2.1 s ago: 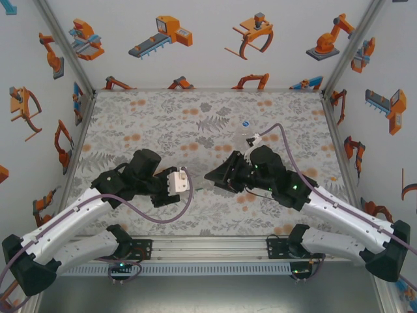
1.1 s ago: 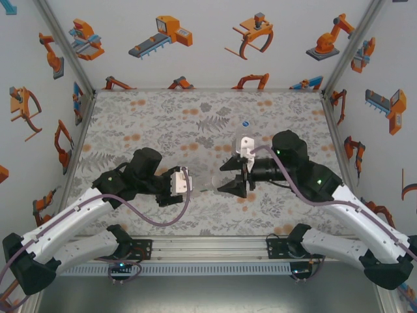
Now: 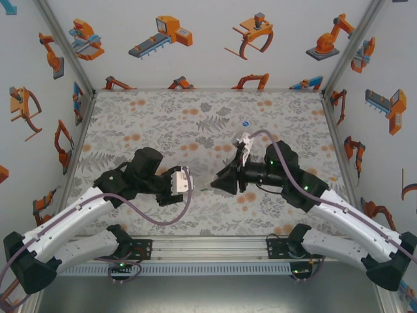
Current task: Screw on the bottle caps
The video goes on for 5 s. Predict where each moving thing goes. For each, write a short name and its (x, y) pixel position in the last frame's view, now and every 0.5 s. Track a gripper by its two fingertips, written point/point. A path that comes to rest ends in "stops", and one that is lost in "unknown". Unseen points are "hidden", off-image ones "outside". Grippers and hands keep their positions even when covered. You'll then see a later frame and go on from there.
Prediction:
clear bottle with white label: (194, 184) (194, 184) (194, 184) (194, 185) (194, 185) (194, 185) (194, 184) (193, 182) (192, 180) (193, 180) (208, 161)
robot's left gripper: (189, 182)/(190, 197) (183, 184)/(184, 199) (189, 183)/(190, 198) (190, 184)/(190, 199) (190, 184)/(190, 199) (190, 184)/(190, 199) (188, 184)/(189, 199) (185, 183)/(186, 197) (188, 177)/(190, 191) (187, 174)/(190, 193) (177, 153)/(187, 173)
robot's right gripper: (212, 172)/(216, 165) (213, 165)/(218, 169) (218, 158)/(227, 151) (213, 186)/(213, 168) (211, 185)/(212, 170) (211, 183)/(212, 172) (211, 169)/(217, 166) (210, 163)/(218, 167) (204, 161)/(212, 165) (205, 162)/(212, 165) (217, 140)/(227, 140)

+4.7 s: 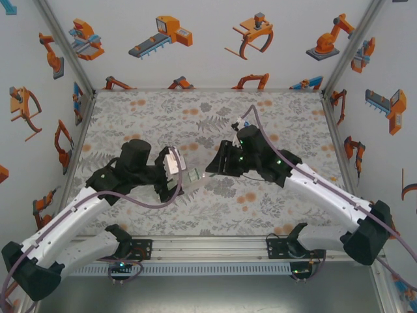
clear bottle with white label: (194, 181) (217, 148) (226, 136) stops
clear bottle with green label: hidden (166, 189) (166, 189) (166, 189) (166, 189) (166, 189) (166, 189) (166, 183) (166, 168) (166, 153) (164, 148)
robot's left gripper: (183, 164)/(189, 186) (177, 150)/(187, 169) (177, 151)/(188, 169) (178, 152)/(188, 169) (174, 153)/(186, 168) (167, 167)/(179, 180) (163, 176)/(177, 185) (165, 177)/(177, 184) (168, 168)/(177, 175) (164, 141)/(173, 149) (164, 144)/(172, 155)
robot's right gripper: (211, 158)/(219, 160) (219, 126)/(229, 126) (218, 120)/(227, 116) (216, 119)/(227, 115) (220, 109)/(232, 105) (231, 126)/(243, 123) (232, 132)/(244, 129) (232, 135)/(244, 132) (234, 139)/(245, 136) (210, 163)/(220, 159) (203, 173)/(213, 169)

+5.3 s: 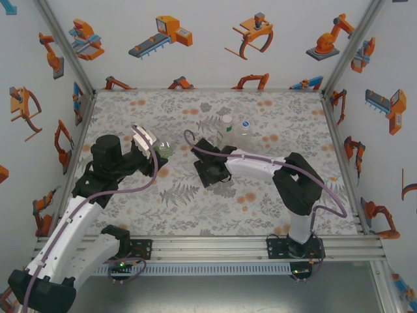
robot's right gripper: (203, 175)/(213, 171) (205, 175)/(212, 172) (210, 188)/(217, 185) (209, 193)/(217, 190) (209, 192)/(217, 190) (208, 193)/(217, 191) (207, 194)/(215, 192) (209, 194)/(214, 193) (224, 188)/(230, 190) (218, 184)/(227, 185) (218, 192)/(229, 190)

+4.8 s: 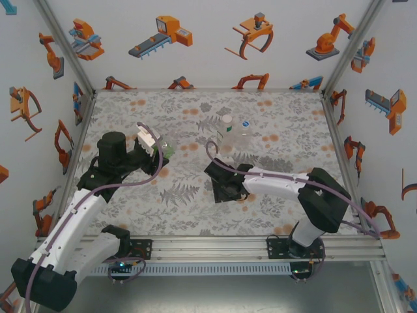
clear bottle with green label: (165, 148) (165, 148) (165, 148) (177, 166) (189, 183) (191, 189) (190, 192) (188, 194) (187, 195) (185, 195) (182, 193)
small white bottle cap: hidden hidden hidden hidden (219, 183) (214, 186) (209, 190) (207, 191) (206, 191) (205, 191) hidden
robot's left gripper: (162, 143)/(171, 152) (162, 143)/(171, 152) (162, 143)/(171, 152) (176, 152)/(183, 163) (190, 174)/(191, 188) (193, 184)/(192, 198) (193, 184)/(192, 199) (192, 185)/(191, 198) (189, 188)/(189, 202) (188, 188)/(188, 201) (185, 185)/(185, 199)
robot's right gripper: (217, 190)/(228, 189) (219, 192)/(228, 190) (219, 191)/(227, 190) (218, 176)/(225, 174) (215, 177)/(220, 170) (208, 189)/(210, 179) (205, 191)/(206, 181) (204, 191)/(205, 181) (201, 194)/(201, 184) (199, 190)/(200, 181) (200, 175)/(205, 176)

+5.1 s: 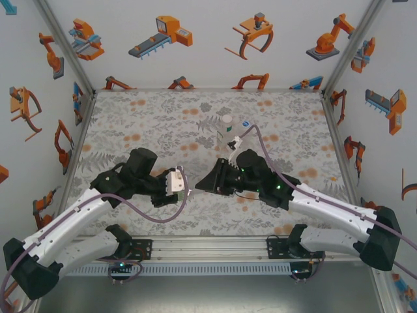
clear bottle with green label: (182, 193) (184, 189) (185, 185) (184, 181) stops
robot's left gripper: (184, 185)/(185, 199) (187, 181)/(187, 194) (189, 176)/(190, 190) (187, 171)/(189, 185) stops
robot's right gripper: (201, 174)/(206, 177) (206, 169)/(210, 173) (224, 160)/(228, 162) (223, 186)/(231, 186) (224, 194)/(231, 193) (223, 192)/(233, 190) (220, 194)/(230, 192) (223, 195)/(234, 193) (224, 196)/(233, 194) (225, 195)/(233, 194) (220, 181)/(227, 179)

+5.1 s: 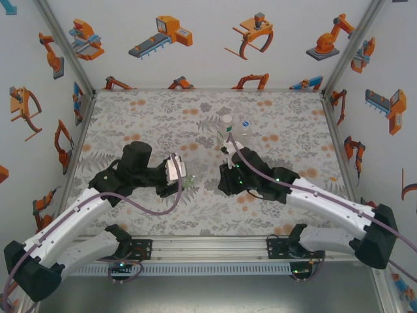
clear bottle with green label: (185, 182) (187, 188) (185, 192) (185, 192) (186, 192) (184, 197) (184, 200) (184, 203) (184, 204) (184, 203) (184, 193)
small white bottle cap: hidden (211, 181) (207, 185) (206, 185) (205, 185) (203, 191) (203, 194) hidden hidden hidden (199, 196)
robot's left gripper: (188, 172)/(190, 185) (191, 179)/(191, 193) (191, 182)/(190, 196) (190, 182)/(190, 196) (190, 183)/(190, 197) (189, 188)/(188, 202) (188, 192)/(187, 206) (190, 195)/(187, 208) (190, 197)/(187, 210) (188, 196)/(186, 210) (189, 189)/(188, 203)
robot's right gripper: (217, 176)/(224, 173) (207, 178)/(210, 170) (203, 184)/(205, 174) (202, 189)/(202, 180) (200, 186)/(201, 175) (198, 193)/(198, 182) (198, 200)/(195, 190) (199, 208)/(195, 198) (201, 212)/(195, 203) (195, 206)/(193, 195) (198, 186)/(201, 177)

